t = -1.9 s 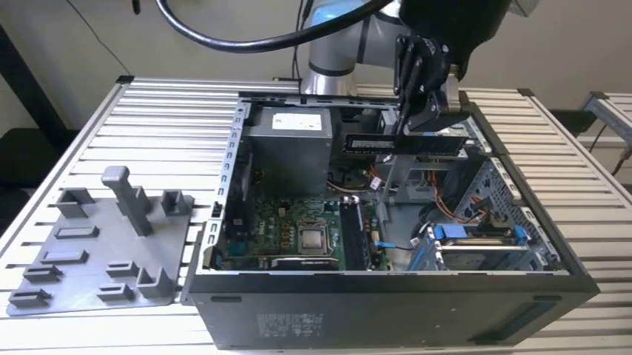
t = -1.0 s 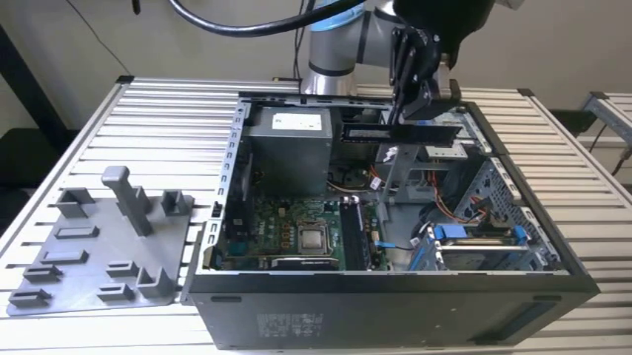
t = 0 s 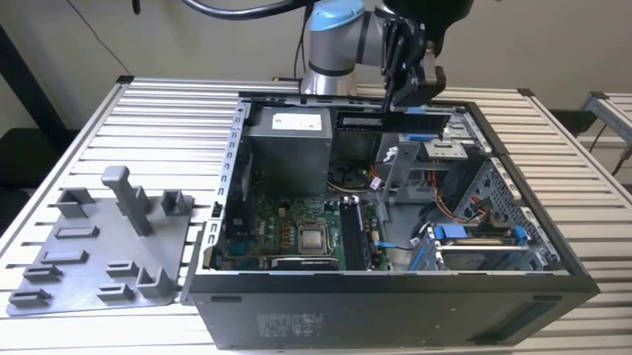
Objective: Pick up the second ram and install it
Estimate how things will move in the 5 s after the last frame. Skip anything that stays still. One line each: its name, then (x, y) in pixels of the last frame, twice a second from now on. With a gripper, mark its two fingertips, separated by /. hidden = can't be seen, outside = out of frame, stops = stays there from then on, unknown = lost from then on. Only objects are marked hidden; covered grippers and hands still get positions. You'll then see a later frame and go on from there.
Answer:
black RAM stick: (392, 122) (389, 119) (388, 118) (387, 117) (385, 114) (383, 111) (382, 107) stops
gripper: (388, 119)/(389, 121) (385, 116)/(386, 118) (383, 114)/(384, 116) (383, 114)/(383, 117) (381, 111)/(382, 114) (379, 105)/(379, 107) stops

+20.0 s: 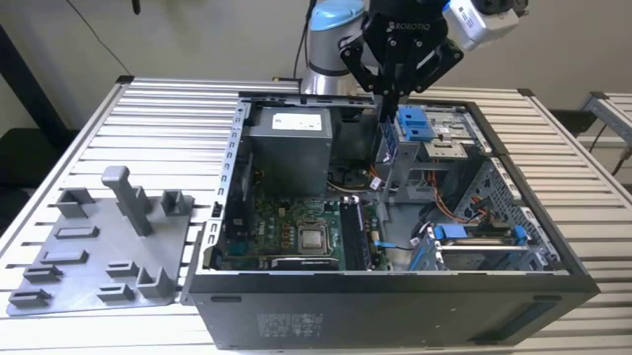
black RAM stick: (387, 120) (387, 120) (386, 120) (386, 122) (385, 124) (385, 127) (385, 130) (385, 132) (385, 133) (385, 136) (384, 140)
gripper: (386, 117)/(383, 117) (386, 117)/(383, 117) (386, 118)/(382, 118) (384, 119)/(380, 119) (383, 122)/(380, 122) (383, 125)/(380, 125) (384, 129)/(380, 129) (384, 130)/(380, 130) (384, 131)/(380, 131) (384, 135)/(380, 135) (384, 140)/(380, 140)

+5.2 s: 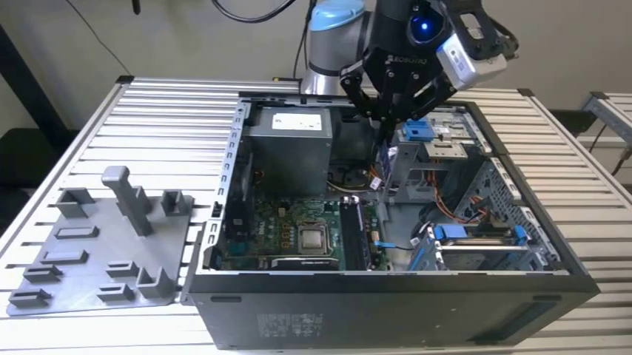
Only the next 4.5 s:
black RAM stick: (384, 142) (383, 143) (383, 145) (382, 149) (381, 153) (380, 156) (379, 158) (378, 161) (377, 165) (376, 168)
gripper: (383, 141)/(380, 141) (383, 142)/(380, 142) (383, 144)/(380, 144) (382, 149)/(379, 148) (381, 153)/(378, 153) (380, 155)/(377, 155) (380, 157)/(377, 157) (379, 160)/(376, 160) (378, 163)/(375, 163) (378, 165)/(374, 165)

